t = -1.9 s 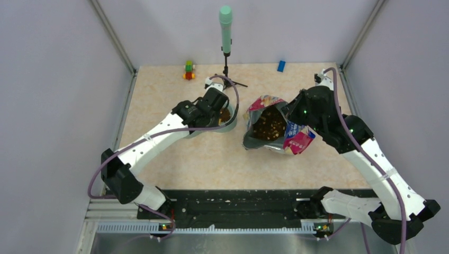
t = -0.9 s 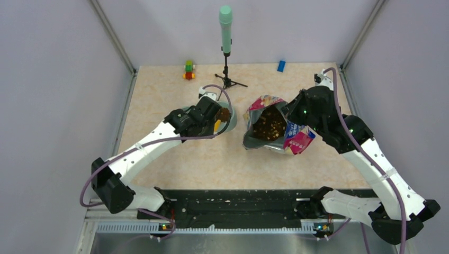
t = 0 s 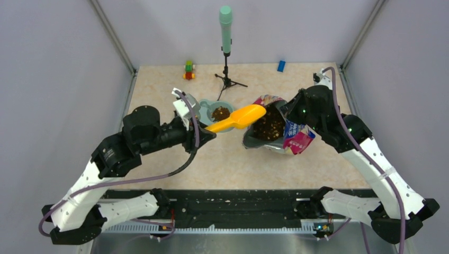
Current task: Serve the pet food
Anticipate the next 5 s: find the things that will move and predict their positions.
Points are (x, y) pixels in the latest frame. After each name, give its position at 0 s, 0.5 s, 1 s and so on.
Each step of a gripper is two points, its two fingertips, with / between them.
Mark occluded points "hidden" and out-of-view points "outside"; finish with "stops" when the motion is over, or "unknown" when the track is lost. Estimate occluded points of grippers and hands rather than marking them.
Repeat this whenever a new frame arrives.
yellow plastic scoop: (237, 120) (247, 134) (253, 129) (257, 123) hidden hidden (258, 131) (258, 128) (256, 130) (254, 133) (253, 133)
robot's left gripper: (214, 129)/(217, 134) (224, 138)/(227, 143) (243, 131)/(248, 135) (247, 129)/(252, 131) (248, 138)/(253, 140) (253, 137)/(258, 137) (251, 133)/(256, 134) (249, 133)/(254, 136) (243, 140)/(248, 143) (237, 143)/(242, 147) (236, 144)/(240, 148)

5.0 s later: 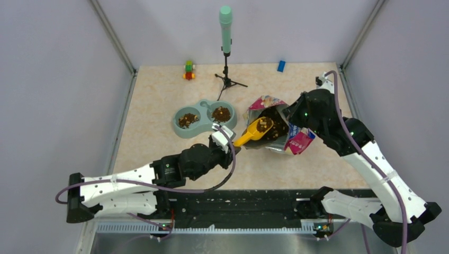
yellow plastic scoop: (253, 133) (253, 129) (253, 128) (254, 128) (252, 128) (250, 134) (237, 131) (224, 126) (213, 122) (209, 122) (213, 120)
robot's left gripper: (236, 144)/(240, 148) (233, 141)/(238, 146) (233, 141)/(237, 145) (236, 142)/(240, 146) (234, 143)/(239, 147) (228, 145)/(232, 150) (218, 146)/(222, 150) (206, 139)/(211, 142) (203, 136)/(209, 137) stops

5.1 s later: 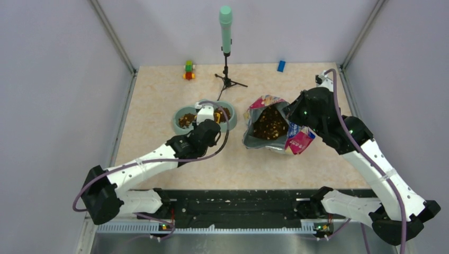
yellow plastic scoop: (214, 119) hidden hidden (215, 119) (215, 120) (216, 117) (214, 120) (218, 110) (217, 115) (218, 125) (220, 138)
robot's left gripper: (207, 132)/(212, 133) (211, 126)/(216, 127) (211, 123)/(216, 124) (211, 123)/(216, 124) (211, 124)/(216, 125) (211, 121)/(216, 122) (210, 120)/(215, 121) (210, 119)/(216, 120) (203, 127)/(209, 128) (207, 138)/(212, 141) (208, 150)/(212, 153)

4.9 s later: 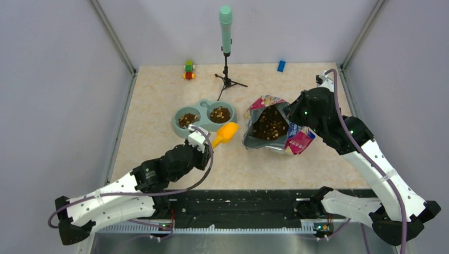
yellow plastic scoop: (220, 138) (217, 142) (215, 151) (216, 155) (216, 157) stops
robot's left gripper: (208, 149)/(213, 152) (206, 153)/(211, 155) (206, 159)/(210, 161) (208, 161)/(212, 163) (203, 162)/(213, 165) (211, 141)/(223, 147) (225, 114)/(229, 121) (235, 103)/(241, 119) (249, 111)/(249, 126) (251, 118)/(250, 133) (255, 119)/(255, 119)
robot's right gripper: (285, 109)/(285, 109) (285, 109)/(285, 109) (284, 108)/(284, 108) (284, 108)/(284, 108) (284, 108)/(284, 108) (282, 109)/(282, 109) (274, 111)/(274, 111) (278, 113)/(278, 113) (280, 113)/(280, 113) (278, 114)/(278, 114) (274, 110)/(286, 109)

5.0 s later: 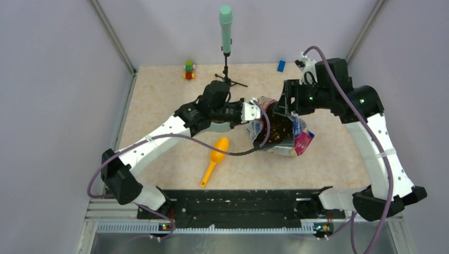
printed pet food bag: (279, 128) (280, 123) (281, 119) (278, 124) (276, 130) (274, 137) (274, 137) (273, 138) stops
robot's left gripper: (255, 118)/(255, 118) (258, 91)/(258, 91) (257, 90)/(257, 90) (255, 84)/(255, 84) (240, 101)/(240, 101) (237, 113)/(237, 114) (248, 110)/(250, 127) (251, 118)/(251, 118) (249, 118)/(249, 118) stops
robot's right gripper: (275, 110)/(288, 109) (301, 129)/(318, 122) (300, 125)/(318, 115) (314, 112)/(314, 112) (317, 118)/(317, 118) (311, 137)/(311, 137) (310, 139)/(310, 139) (311, 138)/(311, 138) (297, 135)/(316, 118) (289, 129)/(298, 117) (295, 129)/(295, 129)

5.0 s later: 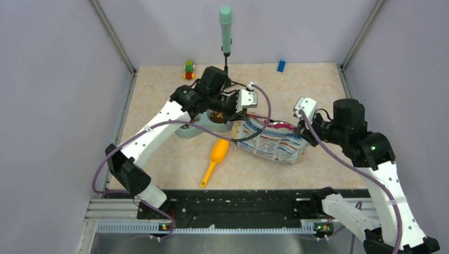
printed pet food bag: (270, 138) (270, 140) (269, 142) (270, 133) (276, 124) (279, 133) stops
robot's left gripper: (248, 117)/(248, 119) (260, 123)/(260, 124) (254, 121)/(254, 121) (257, 114)/(257, 114) (264, 87)/(264, 87) (263, 120)/(263, 120) (265, 111)/(265, 111) (263, 106)/(264, 111) (273, 108)/(271, 116) (276, 118)/(276, 118) (277, 119)/(277, 119)
robot's right gripper: (295, 130)/(295, 130) (294, 134)/(294, 134) (285, 135)/(286, 134) (291, 130)/(291, 130) (301, 97)/(301, 97) (291, 134)/(295, 131) (284, 119)/(284, 118) (283, 120)/(283, 120) (282, 122)/(282, 122) (282, 119)/(282, 119) (287, 120)/(288, 119)

